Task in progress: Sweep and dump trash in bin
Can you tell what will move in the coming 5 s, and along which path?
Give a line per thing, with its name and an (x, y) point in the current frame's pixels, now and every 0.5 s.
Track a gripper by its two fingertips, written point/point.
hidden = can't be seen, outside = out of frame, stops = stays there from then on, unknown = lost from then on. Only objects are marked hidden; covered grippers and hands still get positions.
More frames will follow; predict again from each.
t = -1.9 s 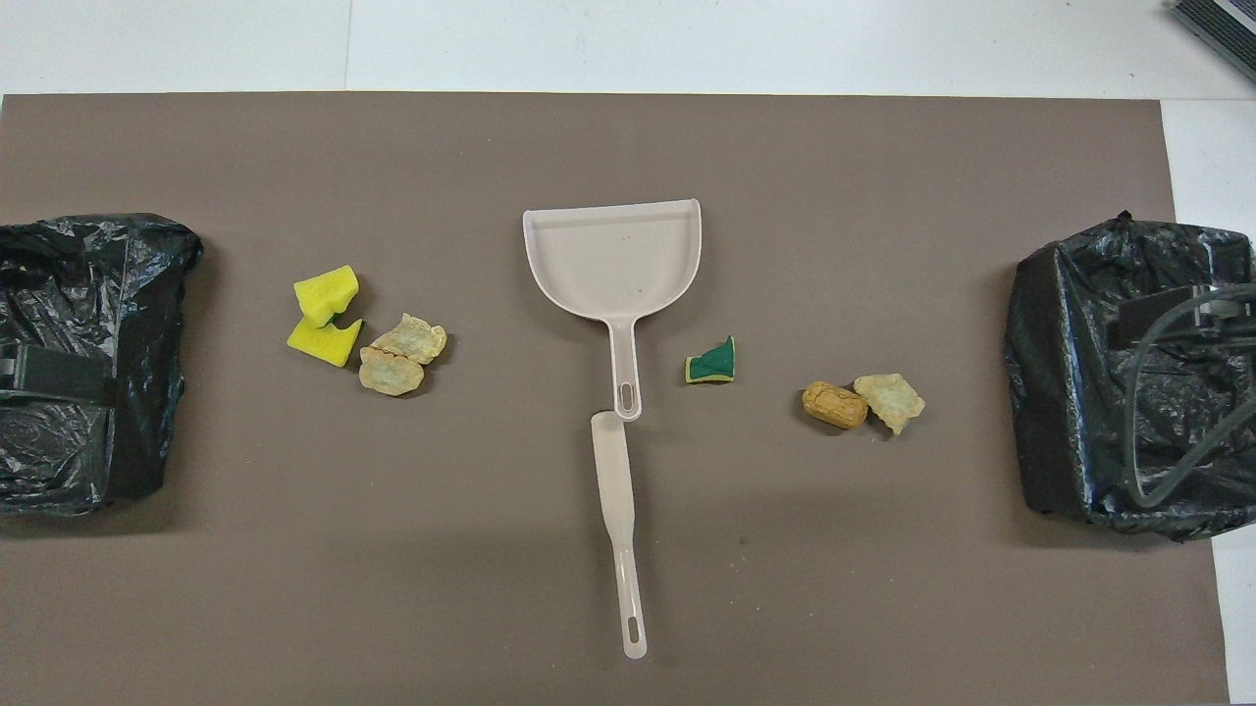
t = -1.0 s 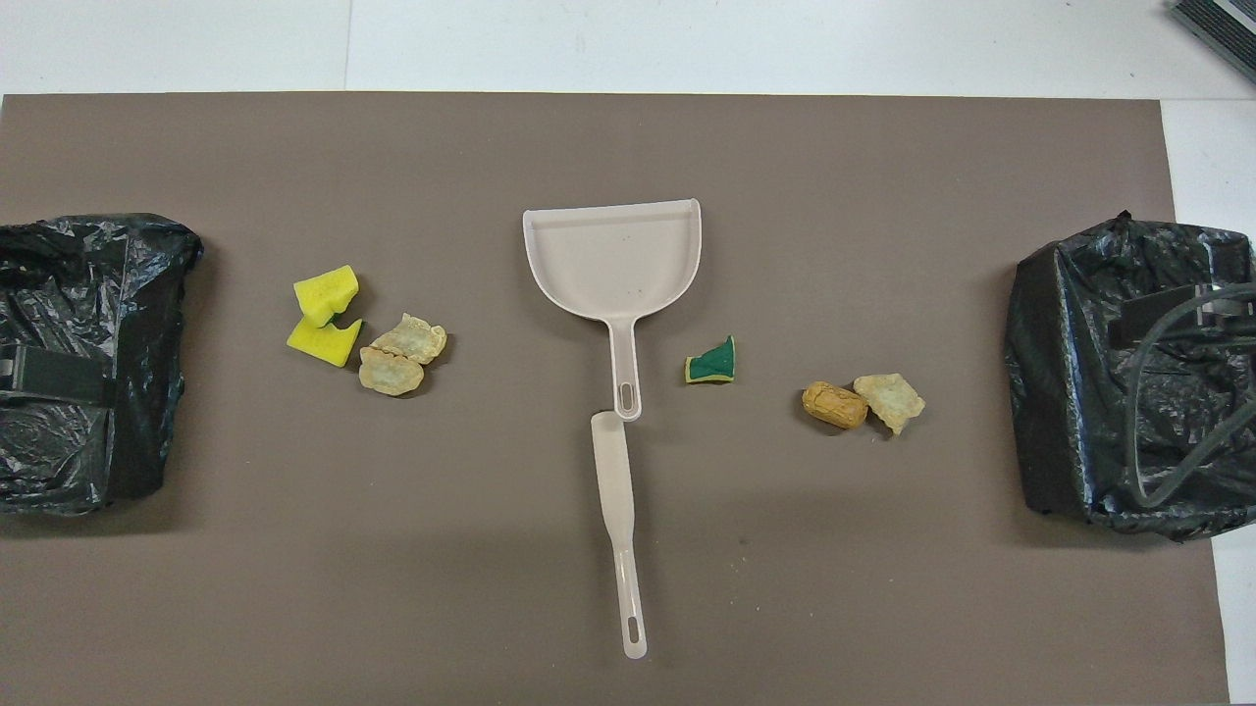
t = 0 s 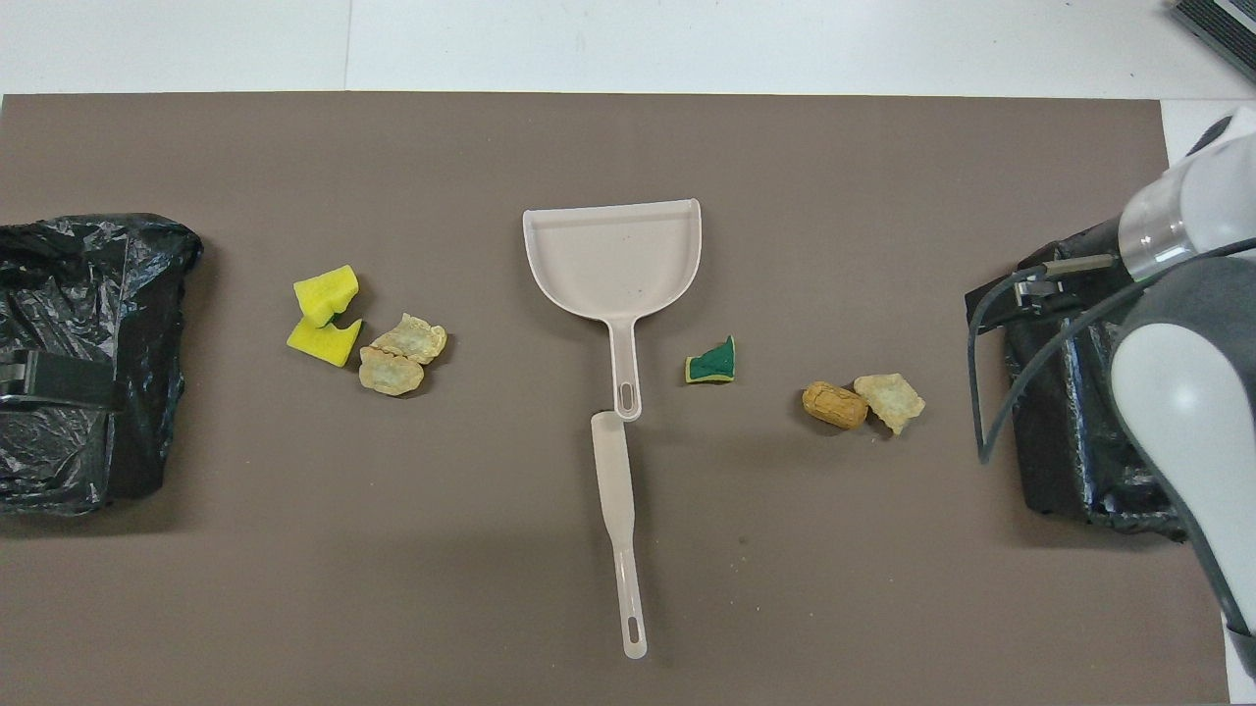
beige dustpan: (614, 275) (614, 275) (614, 275) (614, 275) (614, 275) (614, 275) (614, 274) (617, 265) (674, 239) (739, 272) (752, 298)
robot's left gripper: (111, 396)/outside (114, 397)/outside (137, 421)/(15, 426) (142, 434)/(19, 438) (140, 434)/(17, 438) (141, 434)/(18, 439) (141, 435)/(19, 439) (143, 435)/(20, 439) (236, 481)/(121, 472) (476, 490)/(376, 497) (641, 537)/(559, 547)
robot's right gripper: (1073, 314)/(975, 323) (944, 280)/(857, 291) (813, 278)/(734, 283) (714, 298)/(639, 303) (665, 316)/(595, 326) (647, 346)/(590, 356) (642, 352)/(602, 360) (641, 352)/(618, 356) (742, 317)/(718, 328) (836, 322)/(819, 341) (855, 323)/(845, 346)

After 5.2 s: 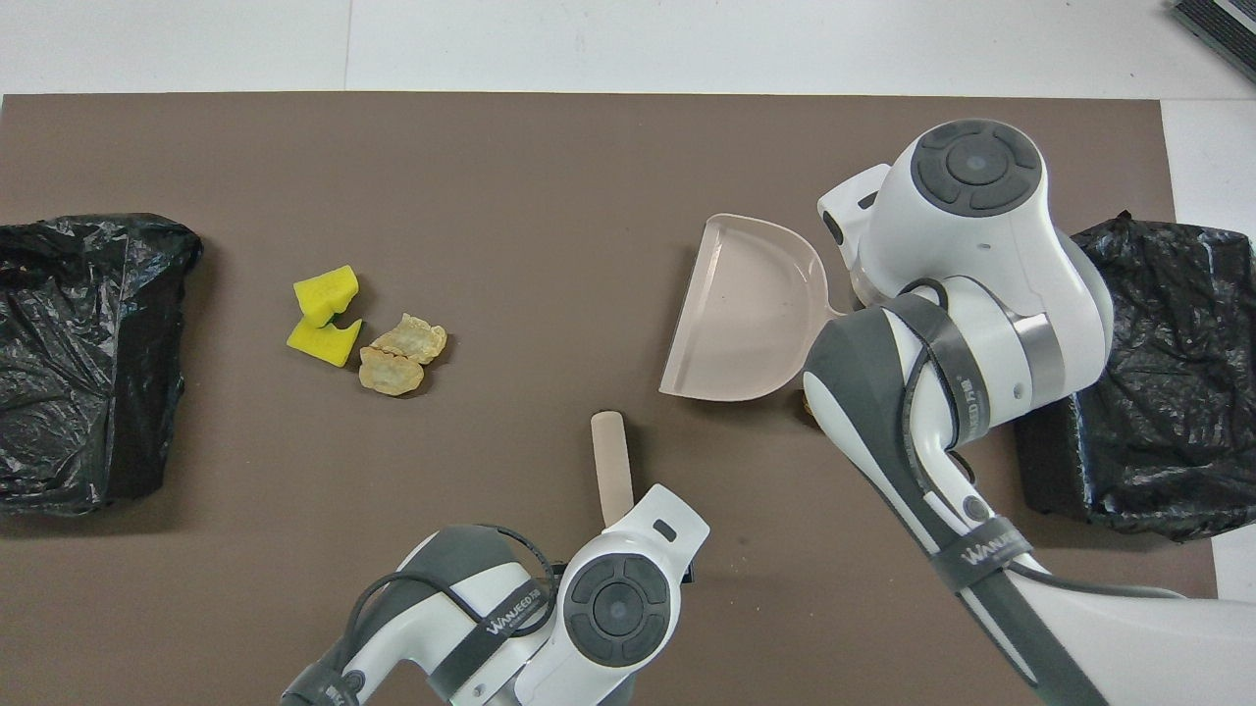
beige dustpan: (757, 310) (759, 318) (759, 315) (755, 309) (747, 309) (710, 333) (677, 362) (679, 387) (674, 394) (666, 393) (645, 388)
beige hand brush: (618, 529) (618, 529) (618, 529) (613, 523) (544, 488) (371, 425) (247, 349) (233, 322) (259, 355) (314, 381) (387, 411)
yellow sponge piece: (326, 294) (326, 294) (326, 294) (326, 294) (326, 294) (326, 294) (326, 294) (326, 295) (332, 297) (381, 313) (451, 338)
yellow sponge piece: (324, 341) (324, 341) (324, 341) (324, 341) (324, 341) (324, 341) (324, 341) (324, 341) (327, 343) (372, 358) (442, 385)
ridged bread piece: (410, 339) (410, 339) (410, 339) (410, 339) (410, 339) (410, 339) (410, 339) (410, 339) (410, 339) (441, 335) (504, 349)
oval bread piece: (389, 373) (389, 373) (389, 373) (389, 373) (389, 373) hidden (389, 373) (389, 373) (389, 373) (426, 383) (494, 404)
robot's left gripper: (662, 559)/(586, 565) (663, 573)/(590, 578) (662, 568)/(589, 573) (632, 565)/(612, 567) (575, 531)/(554, 536) (376, 462)/(351, 465) (244, 394)/(219, 395) (236, 362)/(214, 361) (262, 394)/(241, 392) (318, 420)/(298, 418) (384, 453)/(364, 451)
robot's right gripper: (866, 318)/(860, 343) (866, 318)/(862, 344) (865, 317)/(861, 342) (862, 312)/(858, 337) (858, 308)/(853, 333) (808, 330)/(805, 356) (775, 346)/(774, 372) (767, 374)/(767, 400) (761, 378)/(761, 404) (755, 376)/(755, 401) (733, 376)/(731, 401)

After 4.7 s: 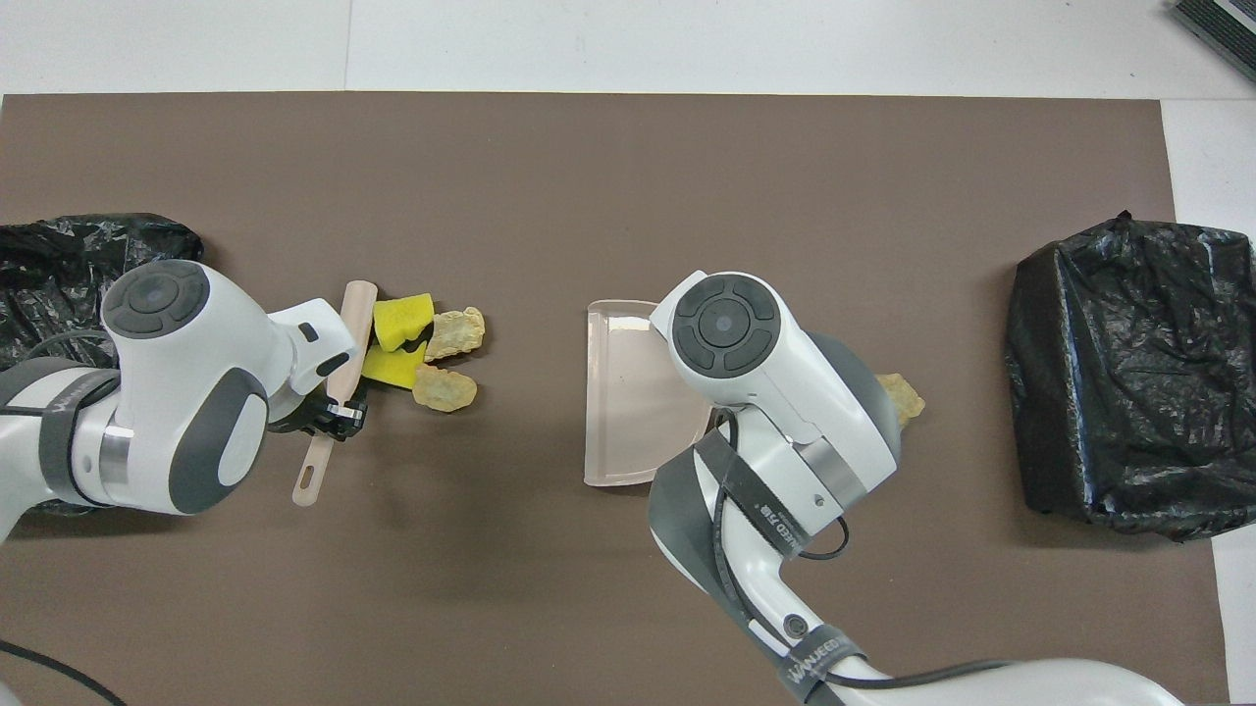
beige dustpan: (663, 392) (636, 386) (622, 380) (612, 369) (624, 331) (645, 316) (733, 312) (876, 313) (1062, 341) (1206, 360) (1242, 386)
beige hand brush: (336, 388) (410, 422) (474, 442) (523, 459) (475, 466) (449, 514) (527, 551) (566, 562) (572, 561) (573, 555) (581, 556)
yellow sponge piece: (402, 320) (473, 347) (530, 359) (576, 365) (561, 341) (578, 328) (673, 324) (812, 325) (992, 350) (1128, 368) (1130, 397)
yellow sponge piece: (392, 365) (465, 394) (520, 404) (568, 409) (577, 390) (594, 377) (692, 377) (833, 385) (1013, 409) (1152, 426) (1160, 443)
ridged bread piece: (455, 333) (526, 357) (577, 357) (625, 351) (646, 313) (669, 296) (753, 288) (889, 288) (1068, 314) (1203, 330) (1212, 345)
oval bread piece: (443, 388) (518, 412) (569, 411) (615, 405) (634, 374) (657, 359) (750, 354) (893, 358) (1078, 387) (1212, 408) (1229, 421)
robot's left gripper: (340, 429)/(320, 427) (409, 462)/(390, 459) (513, 491)/(493, 488) (536, 498)/(517, 497) (479, 506)/(456, 507) (460, 557)/(435, 558) (536, 592)/(513, 594) (582, 602)/(561, 603) (586, 603)/(565, 605) (589, 594)/(568, 596) (603, 582)/(546, 588)
robot's right gripper: (751, 375)/(751, 401) (727, 376)/(725, 400) (704, 377)/(701, 401) (697, 372)/(693, 396) (724, 337)/(720, 361) (751, 322)/(747, 348) (843, 301)/(843, 327) (1007, 295)/(1009, 324) (1211, 324)/(1215, 354) outside outside

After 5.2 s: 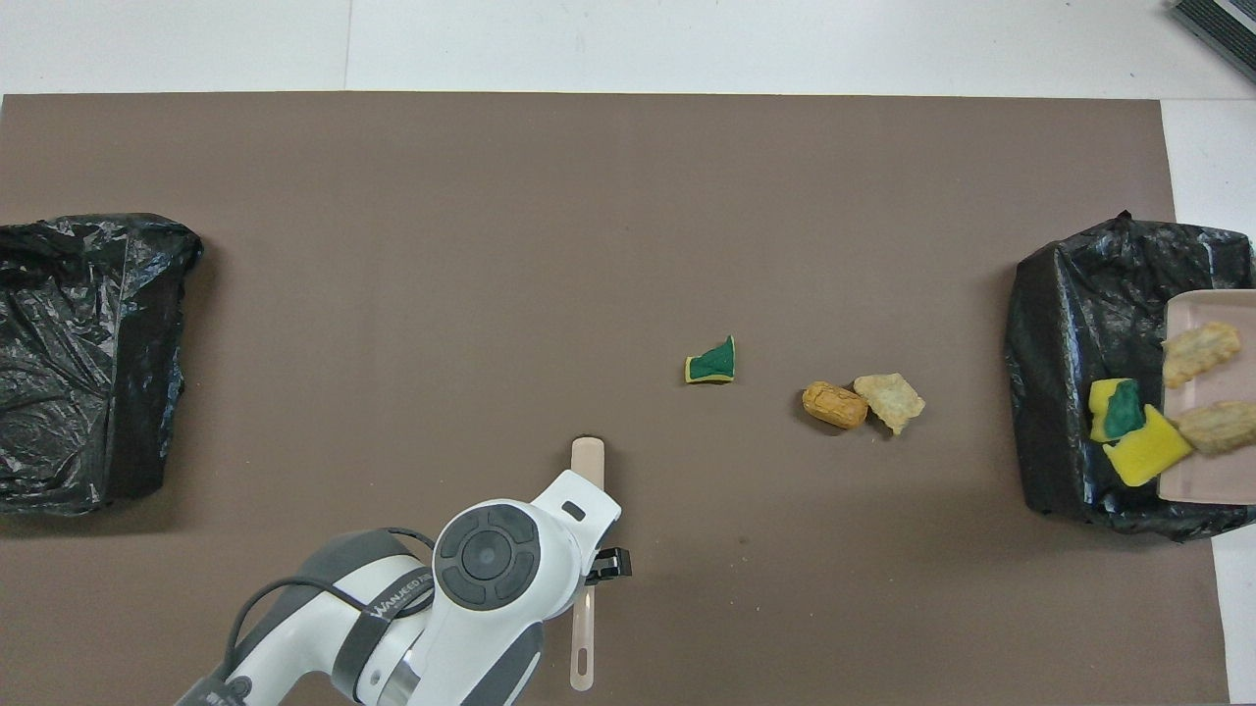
beige dustpan: (1240, 396) (1242, 394) (1222, 381) (1149, 349) (1016, 310) (845, 279) (701, 259) (626, 246) stops
ridged bread piece: (1199, 351) (1133, 336) (1095, 328) (1095, 328) hidden hidden (1095, 328) stops
oval bread piece: (1221, 426) (1187, 393) (1168, 375) hidden (1168, 377) hidden (1168, 377) stops
robot's left gripper: (604, 568)/(531, 579) (547, 487)/(470, 509) (436, 463)/(352, 480) (340, 458)/(255, 466) (253, 443)/(157, 450) (200, 399)/(92, 405) (160, 350)/(41, 349) (170, 346)/(56, 346) (141, 358)/(23, 359) (143, 375)/(26, 377) (167, 347)/(50, 345)
robot's right gripper: outside outside outside outside (1090, 408)/(1060, 418) (873, 370)/(844, 372) (711, 344)/(685, 342) (615, 333)/(591, 329) (617, 325)/(584, 320) (634, 327)/(558, 315) (672, 378)/(586, 369)

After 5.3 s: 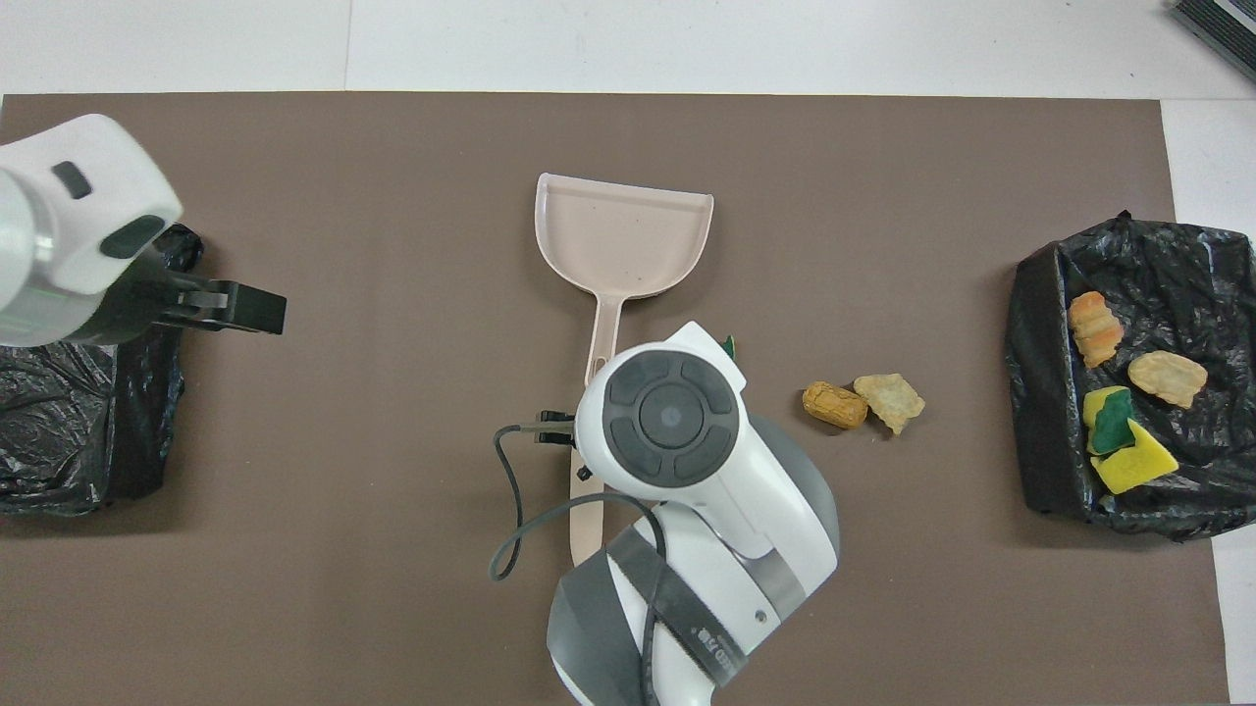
beige dustpan: (620, 251) (620, 251) (620, 251) (620, 251) (620, 251) (619, 251) (609, 247) (559, 265) (497, 320) (492, 360) (513, 386)
beige hand brush: (585, 557) (585, 557) (585, 557) (585, 557) (594, 553) (617, 543) (662, 525) (745, 493) (843, 464) (915, 448) (895, 436)
robot's left gripper: (270, 319)/(163, 308) (415, 293)/(320, 285) (541, 304)/(456, 300) (610, 328)/(535, 323) (643, 350)/(572, 345) (627, 347)/(575, 343) (598, 347)/(575, 343) (499, 352)/(476, 338) (365, 387)/(351, 363) (352, 393)/(346, 367) (383, 414)/(380, 388)
robot's right gripper: (656, 436)/(571, 431) (630, 538)/(549, 534) (620, 598)/(546, 592) (612, 608)/(552, 602) (595, 605)/(574, 603) (605, 600)/(585, 598) (659, 580)/(638, 576) (744, 544)/(722, 539) (840, 511)/(818, 503) (927, 482)/(906, 476) (900, 488)/(879, 485)

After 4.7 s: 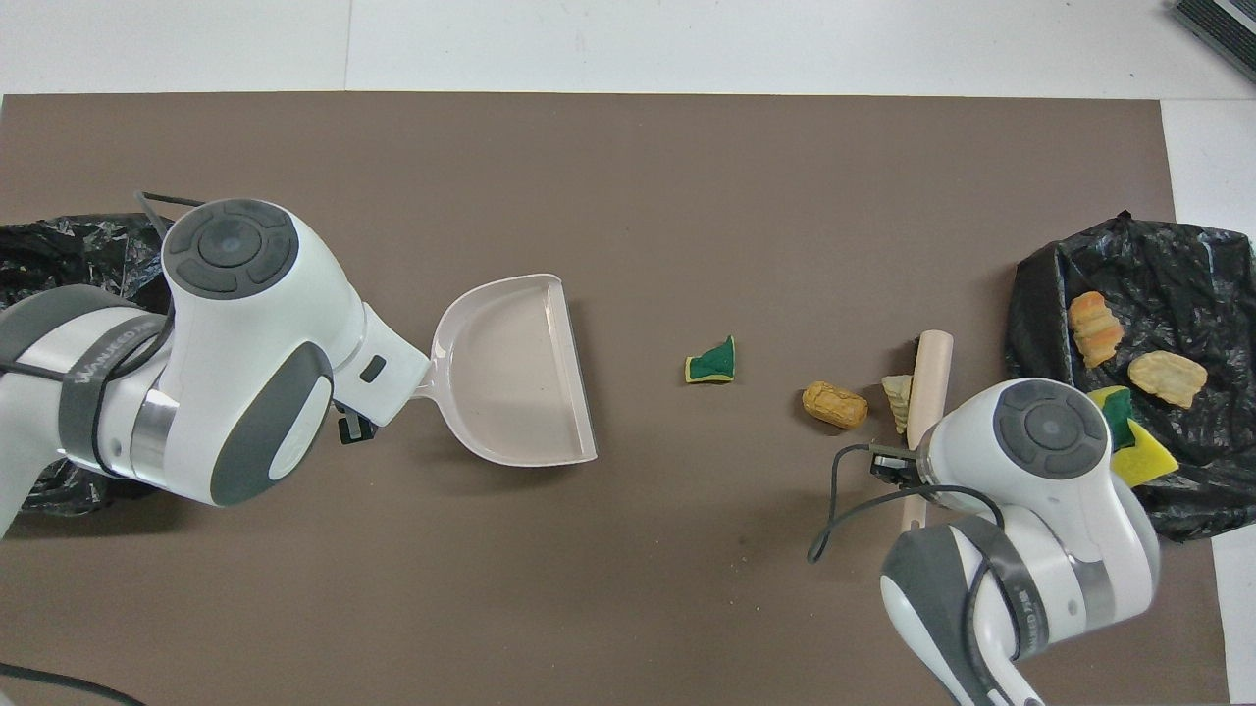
beige dustpan: (502, 373) (522, 398) (527, 407) (530, 408) (530, 408) (530, 408) (530, 408) (530, 408) (530, 408) (528, 403) (524, 394)
beige hand brush: (922, 439) (871, 433) (800, 421) (687, 418) (598, 441) (676, 448) (719, 475) (696, 491) (648, 491) (623, 483) (673, 490)
small green and yellow sponge piece: (712, 363) (712, 363) (712, 363) (626, 335) (592, 321) hidden (675, 418) (660, 419) (617, 409) (574, 397) (581, 398)
golden brown nugget: (834, 404) (813, 418) (743, 418) (655, 436) hidden (636, 451) (635, 452) (629, 455) (599, 455) (560, 446) (559, 437)
pale bread chunk: (903, 400) (840, 396) (768, 379) (646, 372) (556, 391) (549, 399) (549, 400) (549, 400) (534, 395) (508, 382) (502, 375)
robot's left gripper: (370, 405)/(366, 379) (396, 421)/(393, 396) (403, 431)/(400, 406) (407, 437)/(403, 412) (408, 438)/(403, 413) (409, 444)/(404, 420) (410, 451)/(404, 427) stops
robot's right gripper: (923, 485)/(902, 480) (884, 484)/(864, 484) (814, 468)/(795, 469) (705, 460)/(686, 462) (601, 494)/(581, 494) (675, 497)/(654, 496) (768, 542)/(747, 541) (744, 549)/(724, 545) (636, 546)/(616, 543) (608, 538)/(587, 534) (696, 531)/(674, 529)

